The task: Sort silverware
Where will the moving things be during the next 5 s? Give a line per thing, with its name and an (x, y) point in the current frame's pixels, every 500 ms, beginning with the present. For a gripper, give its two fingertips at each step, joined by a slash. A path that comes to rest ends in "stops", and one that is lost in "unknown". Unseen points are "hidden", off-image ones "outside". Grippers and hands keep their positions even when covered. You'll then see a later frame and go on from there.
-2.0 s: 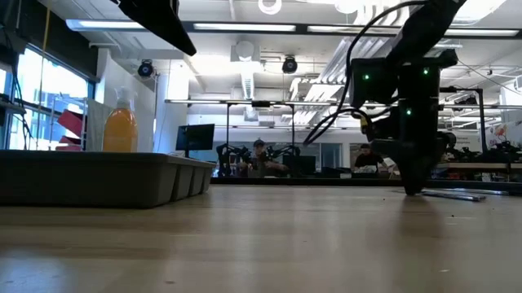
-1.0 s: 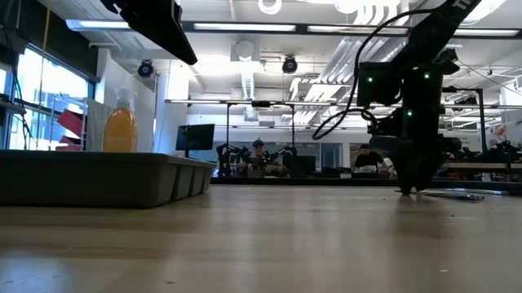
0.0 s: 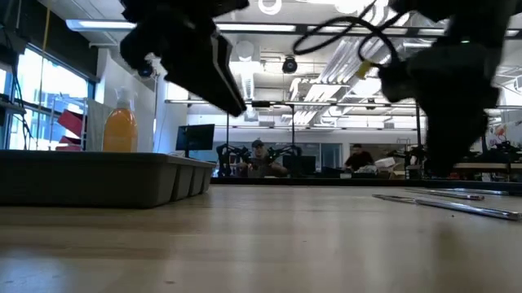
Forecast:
silver table knife: (446, 206) (443, 207) (379, 210) (360, 214) (361, 215) (359, 215) (355, 216) (350, 217) (346, 218) stops
robot's left gripper: (245, 108)/(242, 111) (242, 119)/(239, 123) (243, 121)/(238, 123) (272, 183)/(268, 185) (316, 226)/(316, 226) (332, 217)/(332, 217) (323, 240)/(323, 241) (319, 231)/(319, 231) (313, 236)/(313, 236) (320, 243)/(320, 243) (319, 245)/(319, 245)
robot's right gripper: (431, 170)/(438, 177) (477, 216)/(484, 219) (354, 148)/(361, 154) (380, 153)/(386, 168) (376, 189)/(393, 215) (337, 190)/(360, 220) (330, 195)/(354, 225) (333, 183)/(356, 210) (331, 202)/(356, 227) (313, 193)/(337, 224) (302, 179)/(326, 213)

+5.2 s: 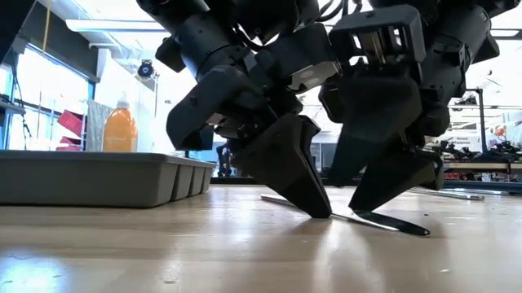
silver table knife: (345, 216) (349, 213) (339, 207) (330, 202) (332, 202) (317, 174) (220, 77) (80, 104) hidden hidden hidden
robot's left gripper: (325, 241)/(325, 241) (337, 235)/(337, 235) (344, 229)/(344, 229) (308, 175)/(305, 177) (291, 210)/(284, 215) (286, 204)/(285, 204) (223, 64)/(223, 64) (77, 105)/(77, 105) (43, 175)/(40, 175) (94, 122)/(85, 121) (188, 28)/(185, 20)
robot's right gripper: (327, 205)/(347, 226) (328, 209)/(334, 218) (336, 216)/(340, 222) (368, 234)/(368, 234) (369, 229)/(369, 229) (392, 143)/(387, 162) (409, 29)/(406, 58) (396, 65)/(397, 85) (381, 66)/(385, 86) (387, 121)/(399, 125) (422, 155)/(425, 153)

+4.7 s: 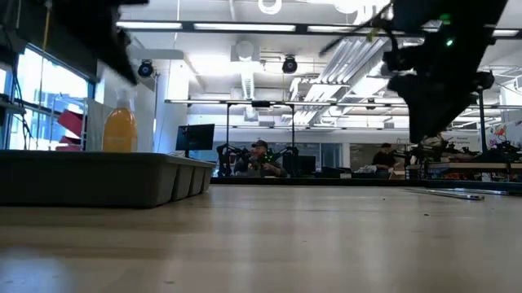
silver table knife: (445, 194) (445, 194) (437, 195) (417, 200) (408, 201) (381, 201) (351, 201) (346, 202) (350, 205) (356, 208) (341, 198)
robot's left gripper: (136, 86)/(132, 83) (190, 33)/(187, 26) (195, 58)/(192, 54) (268, 85)/(266, 84) (327, 151)/(328, 158) (314, 204)/(314, 204) (355, 164)/(355, 164) (315, 196)/(315, 196) (346, 205)/(346, 205) (341, 226)/(341, 226) (346, 224)/(346, 224)
robot's right gripper: (413, 142)/(429, 137) (428, 165)/(428, 165) (425, 193)/(425, 193) (388, 182)/(388, 182) (431, 174)/(431, 174) (434, 205)/(434, 205) (373, 178)/(373, 178) (381, 183)/(392, 190) (352, 191)/(366, 203) (344, 203)/(360, 221) (339, 206)/(351, 222)

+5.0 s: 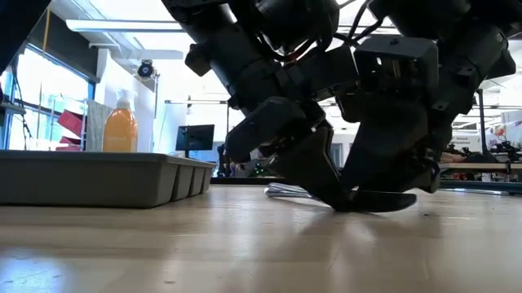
silver table knife: (341, 198) (329, 195) (326, 195) (300, 173) (204, 93) (82, 133) hidden hidden hidden hidden hidden
silver table knife: (467, 191) (467, 191) (467, 191) (467, 191) (467, 191) (467, 191) (467, 191) (467, 191) (467, 191) (467, 191) (447, 192)
robot's left gripper: (346, 224)/(346, 224) (342, 177)/(342, 177) (303, 199)/(299, 207) (297, 203)/(296, 203) (185, 72)/(185, 72) (54, 129)/(54, 129) (64, 165)/(56, 166) (145, 85)/(140, 84) (181, 44)/(177, 40) stops
robot's right gripper: (339, 206)/(351, 222) (368, 228)/(368, 228) (370, 227)/(370, 227) (367, 170)/(369, 171) (368, 62)/(371, 72) (368, 55)/(373, 66) (367, 53)/(372, 65) (396, 115)/(408, 111) (452, 165)/(452, 165) (481, 181)/(481, 181) (492, 194)/(492, 194)

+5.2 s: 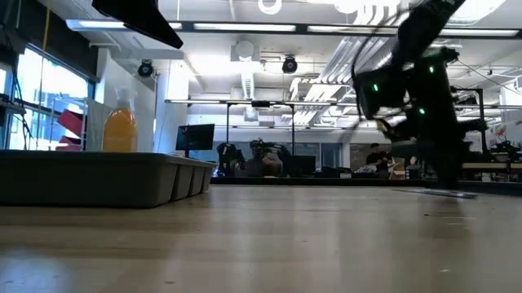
silver table knife: (435, 193) (392, 194) (392, 193) (394, 191) (395, 189) (397, 193) (400, 197) (395, 198) (383, 198) (380, 192) (384, 191)
robot's left gripper: (182, 44)/(180, 41) (264, 58)/(265, 57) (332, 130)/(332, 130) (345, 178)/(345, 178) (333, 189)/(333, 189) (313, 191)/(313, 191) (322, 205)/(322, 205) (358, 202)/(358, 202) (370, 226)/(370, 226) (369, 225)/(369, 225) (345, 203)/(345, 204)
robot's right gripper: (455, 188)/(455, 188) (425, 195)/(425, 195) (429, 198)/(429, 198) (437, 197)/(438, 197) (436, 180)/(436, 180) (406, 193)/(406, 193) (403, 188)/(405, 189) (383, 196)/(395, 205) (367, 198)/(377, 209) (368, 199)/(376, 208) (395, 213)/(395, 213)

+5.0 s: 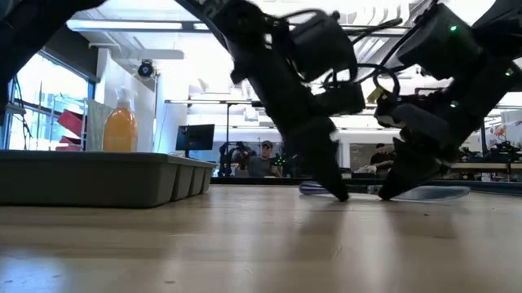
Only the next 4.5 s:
silver table knife: (384, 191) (389, 191) (390, 191) (374, 184) (291, 154) (178, 151) (65, 148) hidden hidden hidden
robot's left gripper: (345, 203)/(345, 204) (355, 185)/(358, 196) (361, 184)/(363, 193) (352, 210)/(352, 211) (268, 129)/(268, 129) (106, 75)/(106, 75) (42, 153)/(42, 153) (56, 156)/(44, 153) (114, 55)/(105, 45) (117, 42)/(108, 28)
robot's right gripper: (395, 213)/(395, 213) (396, 204)/(396, 204) (394, 201)/(394, 201) (388, 192)/(388, 192) (348, 15)/(344, 31) outside (310, 27)/(314, 39) (309, 26)/(313, 39) outside (407, 56)/(401, 75)

